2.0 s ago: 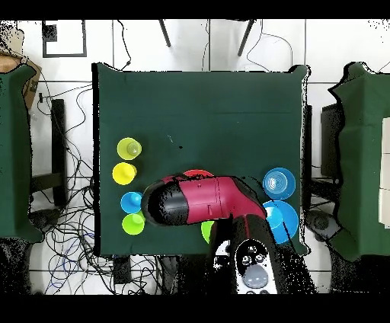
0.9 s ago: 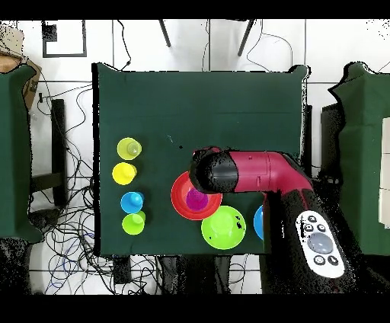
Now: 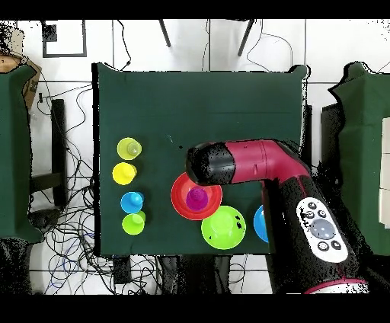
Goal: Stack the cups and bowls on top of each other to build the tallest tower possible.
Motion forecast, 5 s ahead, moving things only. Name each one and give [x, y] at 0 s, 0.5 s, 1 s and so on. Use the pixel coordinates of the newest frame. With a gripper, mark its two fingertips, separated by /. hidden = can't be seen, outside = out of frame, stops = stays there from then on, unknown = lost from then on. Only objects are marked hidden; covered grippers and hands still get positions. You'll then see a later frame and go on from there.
robot gripper: [200, 162]/[211, 165] [206, 159]/[218, 162] [222, 160]/[232, 163] [233, 164]/[244, 166] [234, 166]/[245, 169] [233, 168]/[244, 170] [230, 172]/[242, 173] [231, 174]/[243, 175] [234, 176]/[246, 177] stops

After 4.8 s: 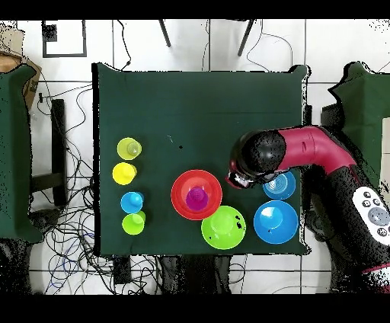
robot gripper: [235, 178]/[246, 179] [233, 180]/[245, 180] [232, 182]/[244, 182] [232, 183]/[243, 183] [232, 183]/[244, 184] [230, 186]/[242, 186] [229, 188]/[240, 188] [230, 190]/[241, 190] [229, 193]/[241, 192] [229, 196]/[240, 194] [229, 197]/[240, 195]

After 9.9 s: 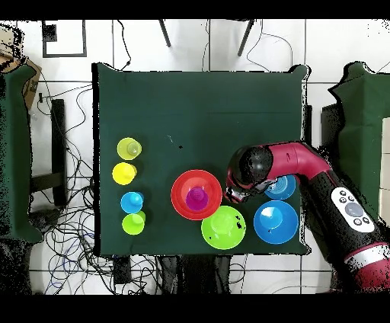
robot gripper: [229, 197]/[241, 195] [230, 200]/[241, 197] [230, 201]/[242, 198] [230, 201]/[241, 199] [227, 204]/[239, 201] [228, 206]/[240, 203] [230, 208]/[241, 204] [229, 208]/[241, 204] [229, 207]/[241, 204] [230, 206]/[240, 202] [230, 202]/[241, 200]

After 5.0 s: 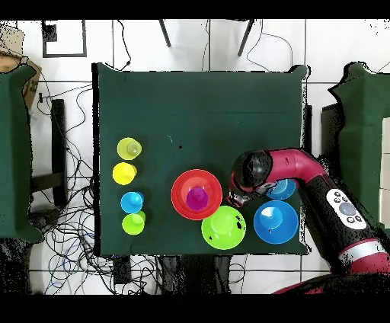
robot gripper: [230, 202]/[241, 200] [230, 201]/[241, 199] [230, 201]/[241, 198] [230, 201]/[241, 198] [230, 201]/[241, 198] [230, 201]/[241, 198] [230, 201]/[241, 198] [233, 200]/[243, 198] [235, 201]/[246, 199] [238, 206]/[248, 203] [239, 213]/[250, 211]

